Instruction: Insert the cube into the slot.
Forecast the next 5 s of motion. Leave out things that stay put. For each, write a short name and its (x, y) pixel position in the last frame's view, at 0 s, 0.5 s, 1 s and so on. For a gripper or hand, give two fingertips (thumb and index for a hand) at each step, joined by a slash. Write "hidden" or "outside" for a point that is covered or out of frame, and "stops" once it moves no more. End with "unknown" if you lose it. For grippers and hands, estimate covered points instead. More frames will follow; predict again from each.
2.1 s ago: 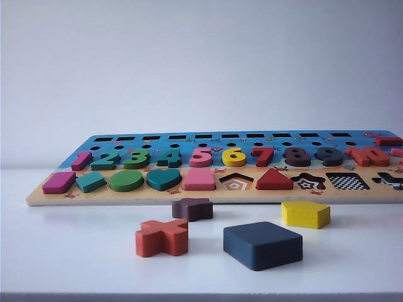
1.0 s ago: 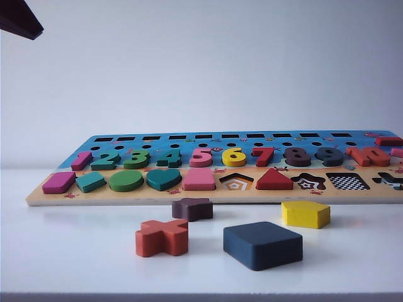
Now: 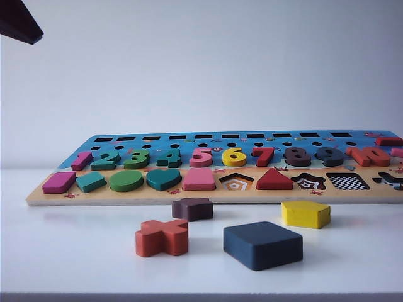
dark blue square block: (263, 245) (263, 245) (263, 245) (263, 245) (263, 245) (262, 245) (260, 247) (260, 247) (245, 167) (271, 104) (341, 95)
robot's right gripper: outside (314, 35)/(352, 78) (224, 98)/(312, 140) (193, 184)/(304, 210) (192, 231)/(302, 239) (207, 255)/(287, 253) (226, 253)/(276, 252) (231, 252)/(276, 251) (205, 160)/(248, 169) (259, 83)/(295, 92) (323, 94)/(357, 95)

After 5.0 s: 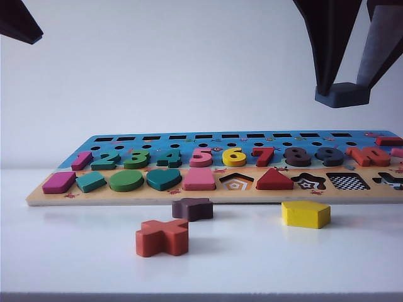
dark blue square block: (343, 95) (358, 98) (358, 98) (359, 98) (357, 105) (350, 120) (362, 138) (351, 145) (356, 161) (353, 170) (349, 178)
robot's left gripper: (41, 41)/(41, 41) (41, 41)/(41, 41) (41, 41)/(41, 41) (40, 42)/(40, 42) (45, 40)/(45, 40) (59, 18)/(59, 18) (59, 18)/(59, 18) (59, 18)/(59, 18) (60, 16)/(60, 16) stops
robot's right gripper: (324, 94)/(357, 95) (340, 98)/(373, 97) (340, 98)/(373, 97) (346, 99)/(378, 98) (342, 101)/(374, 100) (331, 121)/(364, 120) (345, 138)/(378, 137) (335, 150)/(367, 150) (334, 163)/(366, 164) (336, 162)/(367, 164) (332, 179)/(363, 180)

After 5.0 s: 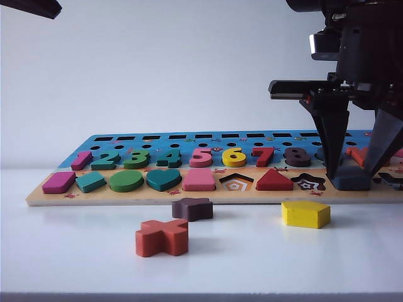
robot's right gripper: (332, 179)/(363, 180) (332, 178)/(362, 180) (331, 178)/(362, 180) (331, 179)/(362, 180) (325, 175)/(370, 177) (322, 137)/(369, 142) outside outside (348, 4)/(371, 48) (383, 25)/(399, 68) (385, 110)/(395, 123)

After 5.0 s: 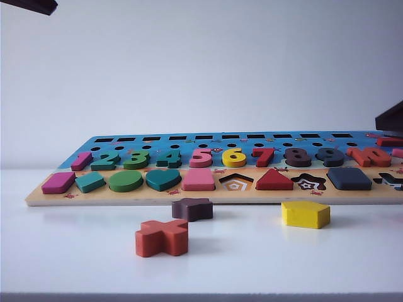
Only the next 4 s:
human hand: outside outside outside outside outside outside outside (387, 132)/(337, 132) (369, 174)/(325, 177)
robot's left gripper: (59, 13)/(59, 13) outside outside outside outside outside outside outside outside
robot's right gripper: (386, 111)/(395, 122) outside outside outside stops

